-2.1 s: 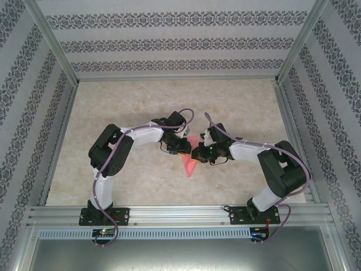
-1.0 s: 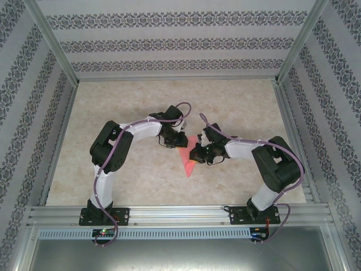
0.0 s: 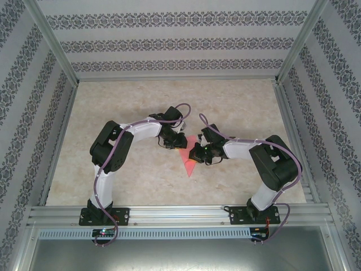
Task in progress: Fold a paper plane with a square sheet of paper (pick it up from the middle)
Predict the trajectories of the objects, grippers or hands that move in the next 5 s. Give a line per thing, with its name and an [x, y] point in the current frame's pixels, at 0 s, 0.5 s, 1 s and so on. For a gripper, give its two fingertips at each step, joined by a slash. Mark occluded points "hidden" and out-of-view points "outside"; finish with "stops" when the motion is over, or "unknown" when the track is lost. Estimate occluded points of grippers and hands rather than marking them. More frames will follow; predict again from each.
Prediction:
robot's left gripper: [182, 148]/[185, 148] [182, 148]/[185, 148] [182, 149]/[185, 149] [182, 149]/[185, 149] [182, 149]/[186, 149] [182, 147]/[186, 147] [180, 145]/[185, 144] [182, 148]/[184, 148] [185, 152]/[187, 152] [187, 158]/[188, 158] [187, 159]/[188, 159]

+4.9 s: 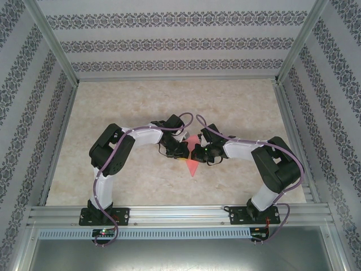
robot's right gripper: [192, 159]/[192, 159] [194, 158]/[194, 158] [199, 158]/[199, 158] [200, 156]/[200, 156] [205, 153]/[205, 153] [207, 149]/[207, 149] [195, 160]/[195, 160] [196, 163]/[196, 163] [194, 164]/[194, 164] [192, 167]/[192, 167] [192, 172]/[192, 172]

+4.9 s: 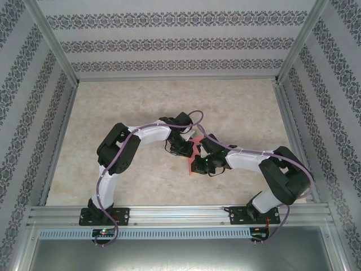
robot's right gripper: [192, 171]/[192, 171] [188, 167]/[188, 167] [189, 169]/[189, 169] [189, 174]/[189, 174] [193, 170]/[193, 170] [197, 158]/[197, 158] [202, 157]/[202, 157] [209, 155]/[209, 155] [203, 152]/[203, 152] [211, 151]/[211, 151] [205, 153]/[207, 155]

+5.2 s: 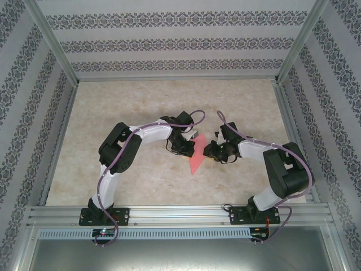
robot's right gripper: [204, 155]/[207, 156] [205, 154]/[208, 156] [203, 152]/[204, 153] [200, 153]/[200, 153] [198, 154]/[201, 156] [199, 156]/[202, 159] [202, 156]/[205, 158] [199, 156]/[201, 159] [200, 159]/[200, 160] [199, 159]/[199, 159] [197, 159]/[197, 159]

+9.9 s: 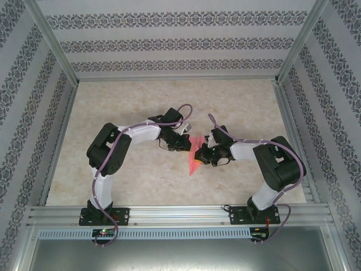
robot's left gripper: [190, 151]/[190, 151] [192, 155]/[193, 155] [190, 157]/[190, 157] [190, 157]/[190, 157] [190, 157]/[190, 157] [190, 157]/[191, 157] [189, 156]/[190, 156] [184, 154]/[189, 154] [190, 145]/[196, 144] [187, 148]/[193, 148] [190, 150]/[193, 150]

